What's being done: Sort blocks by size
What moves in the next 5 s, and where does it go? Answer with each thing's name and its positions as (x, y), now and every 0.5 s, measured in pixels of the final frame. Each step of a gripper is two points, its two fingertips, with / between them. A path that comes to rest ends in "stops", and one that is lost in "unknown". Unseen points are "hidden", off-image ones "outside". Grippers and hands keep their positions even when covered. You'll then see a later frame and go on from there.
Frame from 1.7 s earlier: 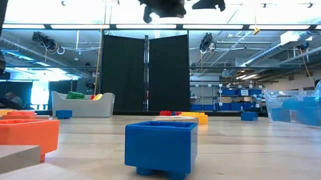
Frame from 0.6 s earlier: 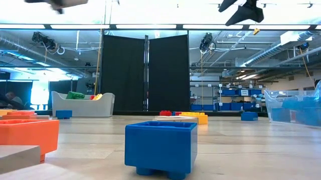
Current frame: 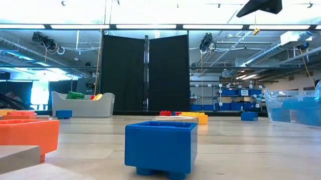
wooden block: hidden hidden hidden hidden hidden hidden hidden hidden (307, 81) hidden (190, 1)
robot's right gripper: (230, 0)/(237, 17) (228, 14)/(236, 29) (230, 8)/(238, 25) outside/(223, 17) (292, 43)/(278, 64) outside outside outside (264, 44)/(259, 46) outside outside

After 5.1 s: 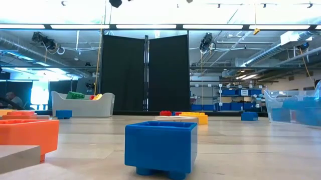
wooden block: (190, 1) (183, 2) (182, 3) (179, 5) (178, 8) (182, 8) (182, 6) (180, 4) (155, 3) (116, 2) (44, 5)
robot's left gripper: outside outside outside outside outside outside outside outside outside outside (39, 28)/(41, 25)
robot's right gripper: outside outside outside/(180, 1) outside (170, 8)/(174, 9) (177, 7)/(182, 7) (176, 5)/(180, 5) (176, 3)/(181, 3) outside (189, 8)/(192, 18) (210, 3)/(211, 20)

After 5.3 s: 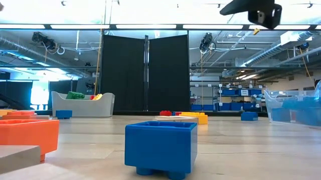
robot's left gripper: outside outside outside outside outside outside (82, 47)/(86, 40) (97, 67)/(98, 66) (94, 72)/(95, 75) (72, 93)/(80, 99) (61, 101)/(77, 110)
robot's right gripper: outside/(220, 15) outside/(238, 1) outside outside outside outside/(210, 17) (184, 27)/(190, 44) (178, 41)/(185, 55) (176, 44)/(187, 57) (177, 41)/(188, 56) (183, 39)/(192, 56)

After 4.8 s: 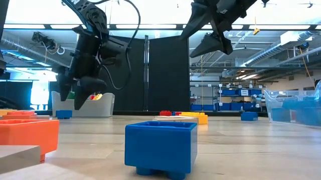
small blue brick: (64, 114) (64, 114) (64, 114) (64, 114) (73, 106) (118, 65) (163, 25) (191, 1) hidden hidden hidden
robot's left gripper: (64, 100)/(76, 109) (61, 103)/(79, 110) (55, 114)/(74, 120) (61, 117)/(74, 119) (67, 115)/(75, 117) (107, 100)/(115, 98) (187, 20)/(190, 9) (197, 5)/outside outside stops
robot's right gripper: (180, 41)/(190, 57) (186, 38)/(193, 55) (186, 38)/(193, 55) (185, 40)/(193, 55) (194, 46)/(202, 60) (233, 26)/(239, 37) (234, 21)/(243, 30) (209, 3)/(219, 7) outside outside outside

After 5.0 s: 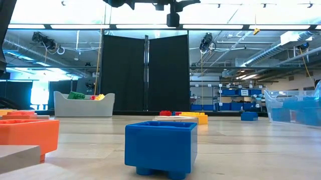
robot's left gripper: outside (195, 2)/outside (196, 6)/outside (196, 17)/(199, 4) (167, 13)/(170, 5) (145, 10)/outside outside outside outside outside outside
robot's right gripper: outside outside outside (252, 12)/(254, 20) outside outside outside outside outside outside outside

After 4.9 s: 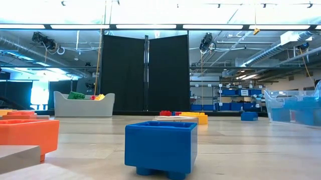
long red brick: hidden hidden hidden hidden hidden hidden hidden hidden hidden (104, 71) (87, 91)
robot's left gripper: outside outside outside outside outside outside outside outside (127, 42)/(130, 43) (91, 77)/(92, 78) (83, 88)/(84, 91)

